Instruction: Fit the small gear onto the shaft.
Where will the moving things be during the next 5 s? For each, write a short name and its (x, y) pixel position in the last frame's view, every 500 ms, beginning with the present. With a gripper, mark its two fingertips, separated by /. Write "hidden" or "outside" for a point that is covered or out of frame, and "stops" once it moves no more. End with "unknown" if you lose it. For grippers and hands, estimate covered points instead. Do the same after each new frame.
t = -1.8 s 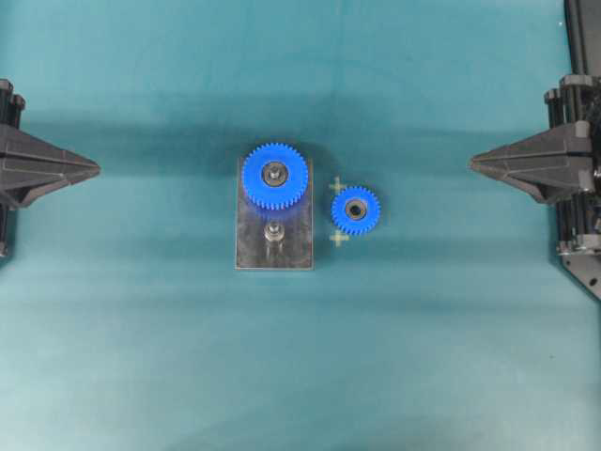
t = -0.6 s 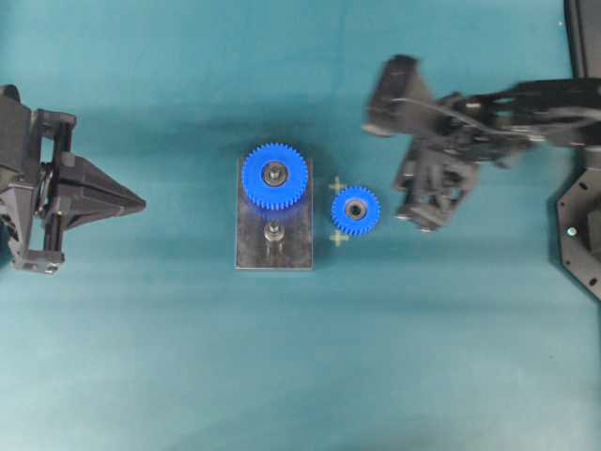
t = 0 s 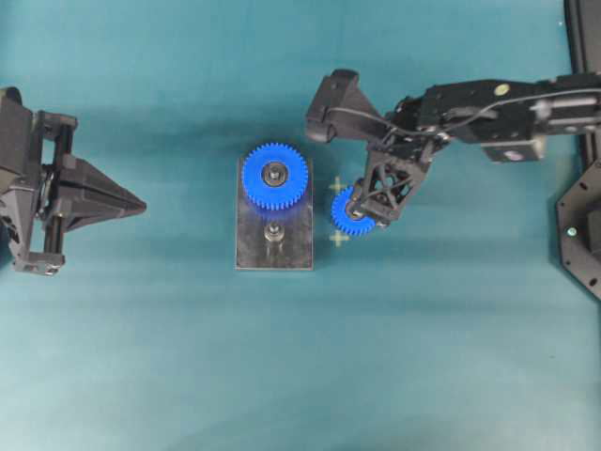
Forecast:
small blue gear: (355, 210) (355, 210) (355, 210) (328, 211) (291, 213) (276, 225) stops
robot's right gripper: (365, 209)/(384, 164) (357, 211)/(376, 166) (359, 210)/(375, 175) (357, 205)/(364, 187) (304, 205)/(311, 183) (275, 221)/(281, 200) (277, 221)/(284, 200) (272, 231)/(284, 190) (259, 207)/(267, 184) (276, 202)/(277, 201) (312, 232)/(312, 230)

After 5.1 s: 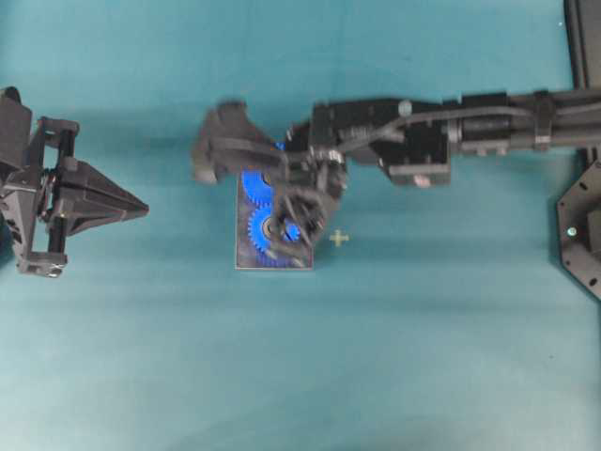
robot's right gripper: (297, 219)/(298, 217) (271, 214)/(271, 212) (302, 224)/(303, 223) (268, 197)/(269, 196) (288, 202)/(288, 201) (285, 204)/(285, 203) (274, 206)/(275, 205) (313, 231)/(314, 230) (287, 209)/(288, 207) (267, 212)/(268, 210) (291, 185)/(291, 184)

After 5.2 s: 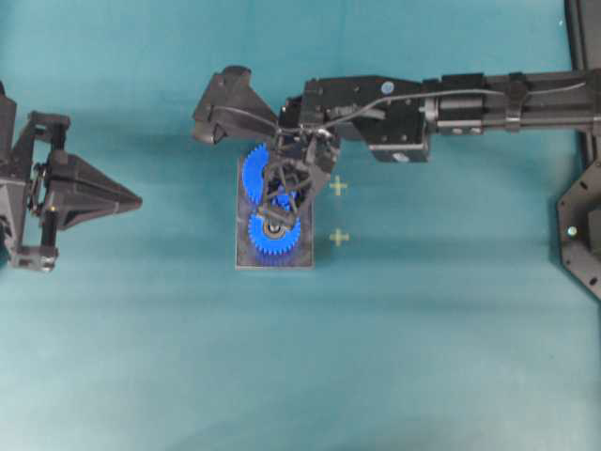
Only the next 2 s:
robot's right gripper: (296, 189)/(297, 188) (286, 201)/(286, 199) (308, 249)/(308, 248) (286, 224)/(286, 223) (276, 202)/(276, 201)

